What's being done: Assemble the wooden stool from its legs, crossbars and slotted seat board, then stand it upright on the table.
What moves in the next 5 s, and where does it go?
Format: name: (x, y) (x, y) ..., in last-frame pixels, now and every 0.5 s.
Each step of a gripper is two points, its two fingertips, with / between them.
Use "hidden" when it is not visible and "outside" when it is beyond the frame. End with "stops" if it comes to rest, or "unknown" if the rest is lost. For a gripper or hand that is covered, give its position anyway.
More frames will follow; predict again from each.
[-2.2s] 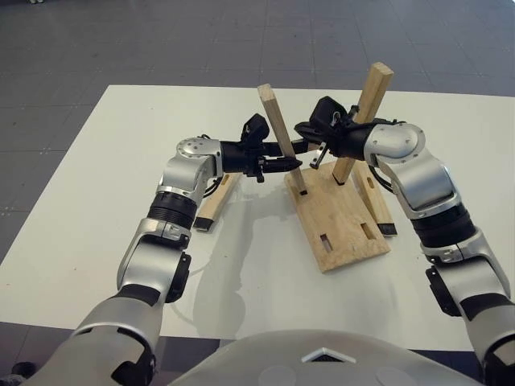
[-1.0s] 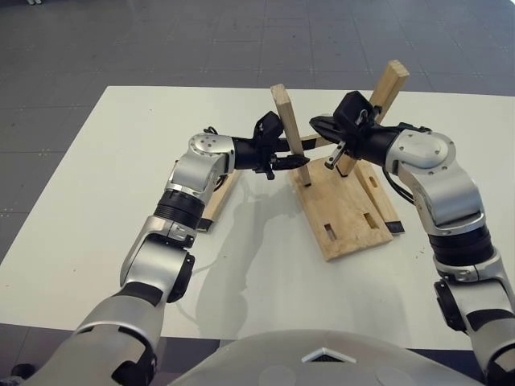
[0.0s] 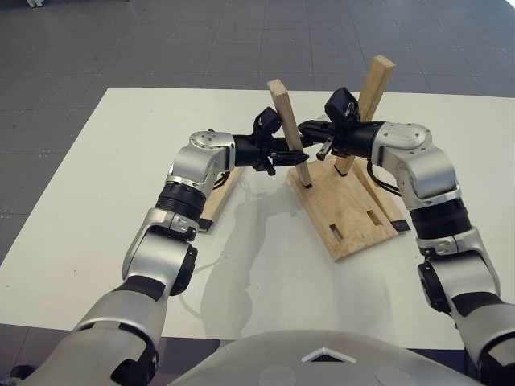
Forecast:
slotted wooden seat board: (342, 206) (342, 204) (343, 203) (343, 203) (335, 204) (320, 207) (315, 208) (326, 208) stops
wooden leg: (291, 133) (291, 132) (291, 131) (291, 131) (288, 125) (287, 119) (287, 116) (287, 122) stops
wooden leg: (364, 115) (365, 113) (367, 111) (367, 111) (369, 114) (370, 121) stops
left gripper: (303, 143)/(309, 157) (297, 154)/(307, 168) (292, 165)/(305, 180) (281, 167)/(298, 185) (271, 165)/(291, 184) (252, 159)/(276, 174) (247, 179)/(270, 197) (268, 190)/(289, 210) (265, 181)/(286, 198) (255, 139)/(279, 147) (237, 113)/(264, 115)
right gripper: (298, 127)/(301, 124) (331, 111)/(335, 107) (364, 96)/(368, 91) (369, 147)/(373, 143) (362, 191)/(366, 188) (381, 153)/(385, 150) (403, 103)/(409, 101) (411, 5)/(420, 4) (379, 35)/(387, 33) (390, 96)/(396, 95) (396, 132)/(401, 131)

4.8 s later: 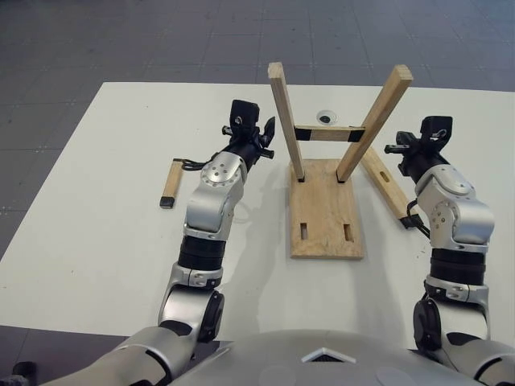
slotted wooden seat board: (325, 209) (325, 209) (324, 210) (322, 212) (320, 212) (316, 210) stops
wooden leg: (286, 122) (286, 122) (283, 125) (277, 129) (276, 129) (277, 124) (278, 120) (276, 121) (275, 121) (276, 122) (279, 123)
wooden leg: (373, 123) (373, 123) (369, 123) (361, 122) (360, 123) (362, 124) (363, 125) (362, 124) (361, 123) (362, 124) (364, 126)
wooden crossbar with black ends: (329, 133) (329, 133) (325, 135) (319, 138) (318, 138) (318, 135) (319, 133) (318, 133) (316, 133) (318, 135) (320, 136)
wooden leg: hidden hidden (224, 187) (224, 187) (218, 187) (204, 185) (191, 183) stops
wooden crossbar with black ends: (172, 183) (172, 183) (172, 183) (172, 183) (170, 182) (163, 179) (157, 175) (157, 175) (157, 175) (160, 175) (164, 174)
left gripper: (249, 113)/(274, 116) (230, 119)/(253, 120) (241, 129)/(259, 134) (267, 153)/(280, 160) (271, 153)/(282, 159) (267, 76)/(277, 79) (262, 0)/(271, 0) (271, 2)/(281, 3) (281, 4)/(290, 7) (242, 55)/(250, 58) (192, 118)/(198, 121)
right gripper: (397, 133)/(402, 132) (390, 129)/(396, 127) (373, 133)/(378, 131) (362, 161)/(366, 158) (363, 185)/(367, 182) (352, 184)/(357, 181) (342, 183)/(346, 180) (338, 186)/(342, 183) (335, 189)/(339, 186) (348, 192)/(352, 189) (366, 194)/(369, 192)

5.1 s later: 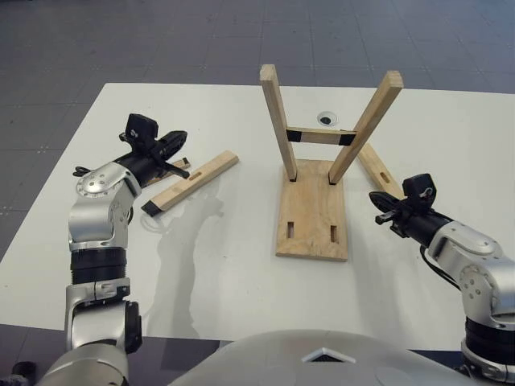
wooden crossbar with black ends: (165, 174) (166, 173) (167, 172) (168, 170) (163, 168) (163, 169) (168, 155) (188, 84) (221, 34) (273, 54) (277, 58)
left gripper: (182, 131)/(188, 133) (168, 146)/(175, 150) (154, 160)/(162, 166) (140, 175)/(150, 183) (154, 158)/(160, 159) (153, 171)/(165, 172) (156, 168)/(173, 170) (173, 99)/(195, 108) (201, 53)/(226, 68) (244, 82)/(265, 99) (248, 80)/(269, 100)
right gripper: (369, 195)/(373, 192) (365, 194)/(371, 191) (360, 192)/(370, 189) (356, 191)/(369, 187) (356, 193)/(368, 189) (355, 194)/(368, 189) (353, 184)/(367, 180) (344, 131)/(360, 129) (323, 74)/(344, 74) (283, 17)/(310, 17) (285, 5)/(308, 0)

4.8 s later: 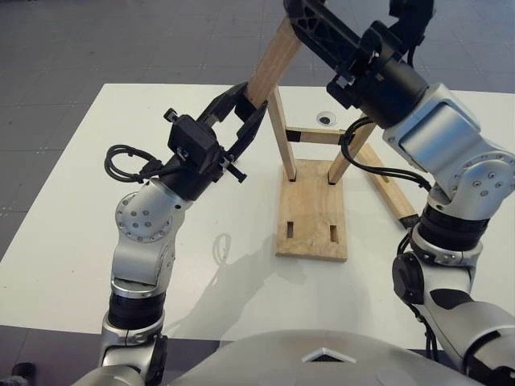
wooden crossbar with black ends: (276, 56) (278, 60) (341, 122) (402, 155) (403, 152) (399, 161) (401, 166) stops
left gripper: (247, 82)/(268, 101) (250, 76)/(271, 100) (232, 118)/(254, 140) (225, 142)/(245, 156) (227, 139)/(247, 153) (227, 140)/(247, 153) (225, 140)/(245, 153) (222, 139)/(243, 153) stops
right gripper: (285, 2)/(310, 0) (285, 11)/(306, 0) (348, 83)/(365, 72) (406, 130)/(417, 119) (405, 131)/(415, 121) (402, 142)/(412, 133) (415, 122)/(427, 117) (432, 79)/(446, 77) (448, 42)/(464, 45) (446, 51)/(465, 56) (435, 98)/(452, 102)

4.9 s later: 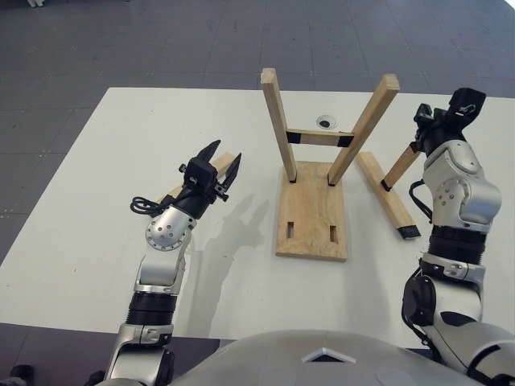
wooden leg: (389, 193) (389, 193) (388, 193) (409, 148) (463, 36) (386, 30) (282, 53) (255, 68) (253, 70) (247, 103) (265, 171)
wooden crossbar with black ends: (402, 166) (398, 166) (397, 166) (426, 122) (499, 10) hidden (294, 2) (290, 6) (290, 9) (288, 71) (324, 175)
left gripper: (220, 139)/(241, 153) (221, 142)/(242, 154) (220, 145)/(241, 158) (213, 134)/(233, 144) (191, 102)/(213, 107) (232, 54)/(238, 48) (283, 57)/(282, 45) (294, 75)/(289, 73) (291, 79)/(288, 80) (273, 114)/(274, 124) (281, 185)/(289, 206)
right gripper: (422, 105)/(438, 109) (488, 72)/(507, 78) (416, 196)/(437, 193) (406, 178)/(432, 172) (450, 84)/(484, 83) (387, 43)/(415, 40) (319, 108)/(339, 92) (300, 131)/(318, 111) (298, 153)/(323, 124) (320, 211)/(328, 187) (333, 225)/(345, 200)

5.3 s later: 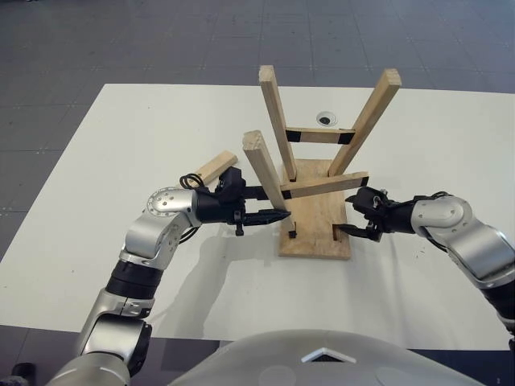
slotted wooden seat board: (314, 209) (315, 209) (316, 209) (319, 201) (315, 194) (307, 189) (304, 188) (304, 188) (302, 188) (295, 189) (294, 189)
wooden leg: (278, 123) (277, 125) (276, 126) (281, 121) (272, 116) (262, 113) (258, 113) (258, 113) (257, 112) (253, 108) (253, 108)
wooden leg: (364, 125) (362, 125) (360, 125) (361, 117) (350, 109) (340, 105) (334, 104) stops
wooden crossbar with black ends: (320, 136) (319, 137) (318, 137) (320, 130) (311, 122) (301, 119) (297, 118) (297, 118) (296, 118) stops
wooden leg: (270, 182) (271, 184) (273, 187) (282, 191) (282, 186) (280, 179) (279, 182) (280, 182) (276, 182) (257, 182) (256, 180)
wooden crossbar with black ends: (324, 185) (325, 188) (326, 192) (336, 195) (334, 187) (327, 184) (326, 185) (326, 185) (323, 186) (308, 189) (307, 189)
left gripper: (282, 192)/(291, 213) (283, 195)/(292, 216) (284, 198)/(293, 219) (291, 198)/(301, 219) (289, 193)/(299, 212) (286, 188)/(294, 207) (285, 189)/(294, 208) (285, 189)/(294, 209) (281, 189)/(291, 211) (262, 190)/(275, 220) (212, 173)/(228, 199)
right gripper: (335, 226)/(345, 199) (335, 225)/(346, 199) (335, 224)/(347, 198) (341, 224)/(357, 201) (358, 207)/(377, 187) (344, 214)/(360, 195) (344, 212)/(362, 194) (344, 212)/(362, 194) (342, 213)/(359, 195) (331, 220)/(347, 201) (329, 221)/(345, 202)

